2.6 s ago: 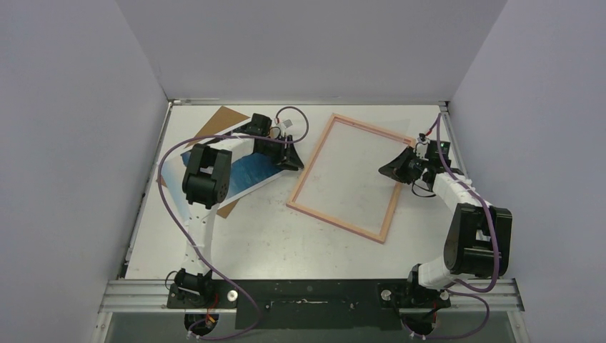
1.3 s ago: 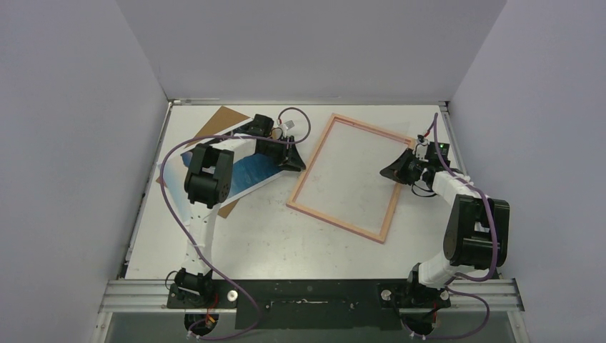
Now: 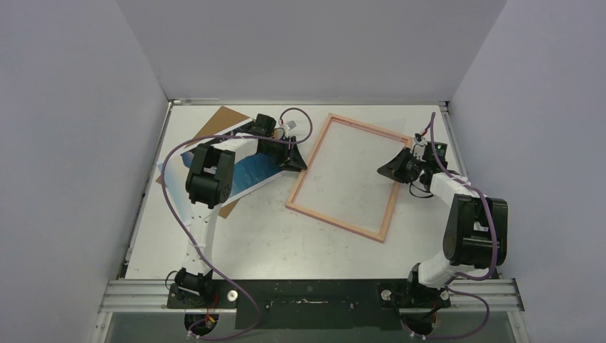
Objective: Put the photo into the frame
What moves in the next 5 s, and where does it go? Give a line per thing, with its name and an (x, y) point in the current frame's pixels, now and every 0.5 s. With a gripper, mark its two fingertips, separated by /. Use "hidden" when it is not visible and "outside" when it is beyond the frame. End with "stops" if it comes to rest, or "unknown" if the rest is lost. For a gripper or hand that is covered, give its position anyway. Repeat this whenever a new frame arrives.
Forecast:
wooden picture frame: (353, 175) (353, 175) (353, 175) (353, 175) (353, 175) (351, 175) (346, 177) (341, 180) stops
clear glazing sheet: (351, 171) (352, 173) (352, 175) (352, 175) (352, 175) (350, 175) (346, 177) (341, 180) stops
robot's left gripper: (302, 170)/(306, 168) (302, 170)/(306, 168) (302, 170)/(306, 168) (302, 170)/(306, 168) (301, 170)/(307, 167) (299, 174)/(304, 171) (289, 183)/(294, 181) (270, 164)/(283, 161) (200, 155)/(227, 145) (206, 187)/(222, 174) (224, 181)/(232, 175)
robot's right gripper: (378, 170)/(379, 171) (378, 169)/(385, 175) (379, 168)/(393, 179) (390, 168)/(407, 180) (389, 176)/(408, 190) (380, 178)/(396, 189) (371, 181)/(387, 189) (380, 151)/(399, 161) (377, 149)/(396, 158) (314, 156)/(332, 160) (273, 153)/(289, 156)

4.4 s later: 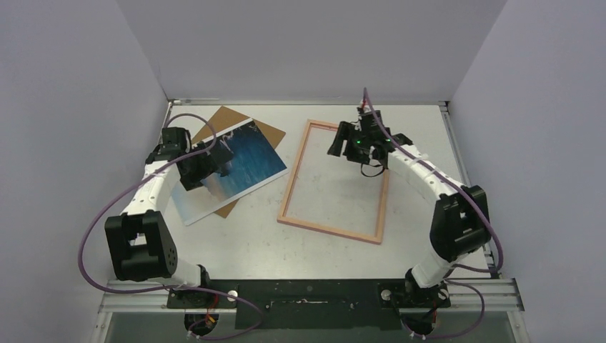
robot's left gripper: (202, 184)/(220, 172) (224, 182)/(232, 175) (222, 188)/(230, 181) stops
robot's right gripper: (329, 153)/(348, 158) (276, 154)/(292, 156) (265, 156)/(281, 157) (263, 155)/(279, 156) (262, 150)/(278, 152) (261, 149)/(275, 151) (266, 148)/(277, 152) (264, 150)/(277, 153) (263, 151)/(274, 156) (257, 150)/(266, 160) (255, 151)/(261, 159)

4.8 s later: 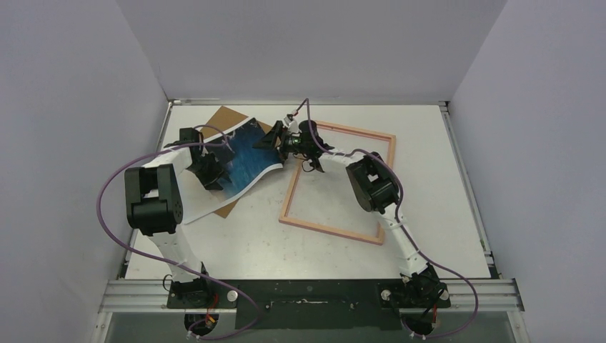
blue landscape photo: (221, 168) (221, 168) (222, 169) (235, 161) (255, 150) (268, 140) (271, 140) (270, 142) (269, 145) (269, 149) (269, 153)
robot's left gripper: (222, 188)/(230, 182) (222, 188)/(230, 182) (222, 188)/(230, 181) (210, 169)/(226, 156) (204, 174)/(220, 152) (226, 180)/(232, 155) (238, 178)/(238, 161) (242, 174)/(240, 164) (242, 170)/(241, 166) (237, 165)/(237, 164) (233, 161)/(234, 159)
robot's right gripper: (252, 147)/(260, 157) (264, 154)/(270, 160) (271, 160)/(272, 161) (270, 133)/(271, 134) (291, 131)/(292, 132) (300, 126)/(301, 128) (300, 130)/(300, 131) (298, 129)/(299, 131) (299, 134)/(300, 135) (304, 148)/(306, 151) (321, 151)/(335, 163)

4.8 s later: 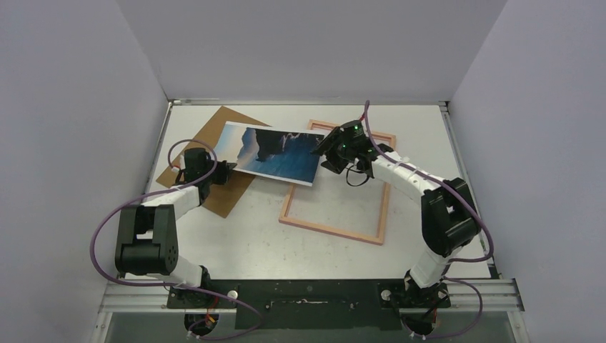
blue landscape photo: (269, 153) (268, 155) (268, 158) (269, 162) (271, 167) (274, 169) (277, 170) (285, 149) (293, 118) (301, 87) (350, 151)
robot's left gripper: (234, 165)/(235, 163) (232, 161)/(232, 160) (230, 161)/(230, 160) (231, 167)/(232, 165) (234, 169)/(234, 167) (232, 169)/(233, 168) (228, 169)/(232, 157) (203, 162)/(214, 141) (177, 136)/(193, 117) (207, 141)/(224, 126) (251, 161)/(267, 150)
robot's right gripper: (312, 152)/(322, 163) (331, 146)/(351, 153) (271, 176)/(290, 163) (253, 199)/(265, 179) (255, 200)/(260, 187) (260, 187)/(263, 182) (264, 188)/(265, 186) (269, 175)/(270, 173) (281, 141)/(283, 140) (329, 99)/(331, 99) (378, 150)/(380, 152)

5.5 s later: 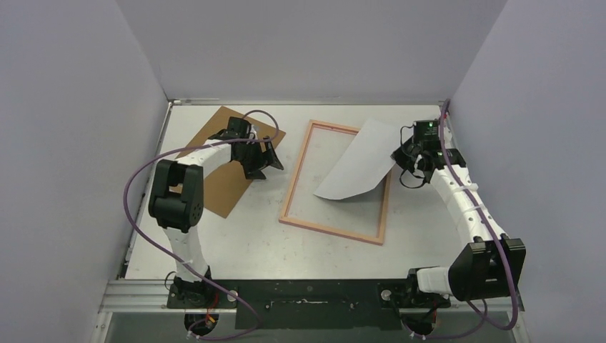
blue landscape photo: (361, 164) (359, 168) (357, 173) (348, 176) (339, 173) (329, 171) (328, 174) (327, 175) stops
wooden picture frame: (342, 180) (342, 180) (342, 180) (339, 180) (330, 181) stops
clear glazing sheet: (342, 180) (342, 180) (342, 180) (339, 180) (330, 181) stops
robot's left gripper: (266, 177)/(283, 168) (282, 173)/(295, 167) (289, 169)/(298, 168) (292, 171)/(296, 171) (282, 177)/(286, 176) (276, 177)/(283, 174) stops
robot's right gripper: (392, 157)/(394, 158) (383, 152)/(385, 153) (386, 160)/(387, 161) (378, 166)/(379, 167) (365, 162)/(366, 163) (357, 164)/(358, 165) (356, 166)/(357, 167) (357, 172)/(358, 173) (355, 176)/(356, 177) (353, 178)/(354, 179) (352, 178)/(361, 186)

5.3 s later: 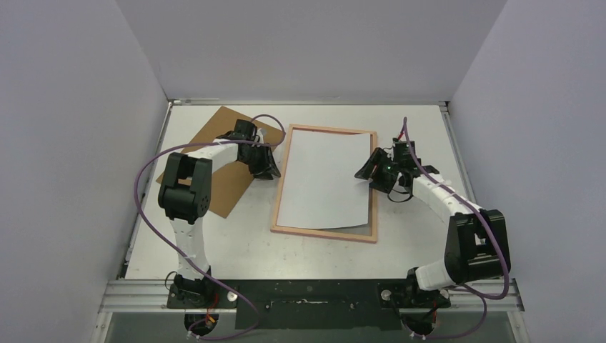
robot's left gripper: (273, 177)/(279, 175) (268, 176)/(277, 173) (228, 157)/(243, 151) (199, 183)/(215, 172) (204, 208)/(218, 193) (210, 208)/(222, 195) (212, 215)/(224, 201) (211, 217)/(224, 200) (211, 220)/(225, 203) (209, 229)/(223, 213) (189, 174)/(206, 161)
robot's right gripper: (356, 176)/(369, 184) (362, 180)/(376, 188) (364, 167)/(380, 174) (312, 146)/(327, 150) (273, 139)/(287, 140) (267, 133)/(281, 133) (269, 137)/(283, 133) (266, 139)/(282, 134) (269, 134)/(286, 130) stops

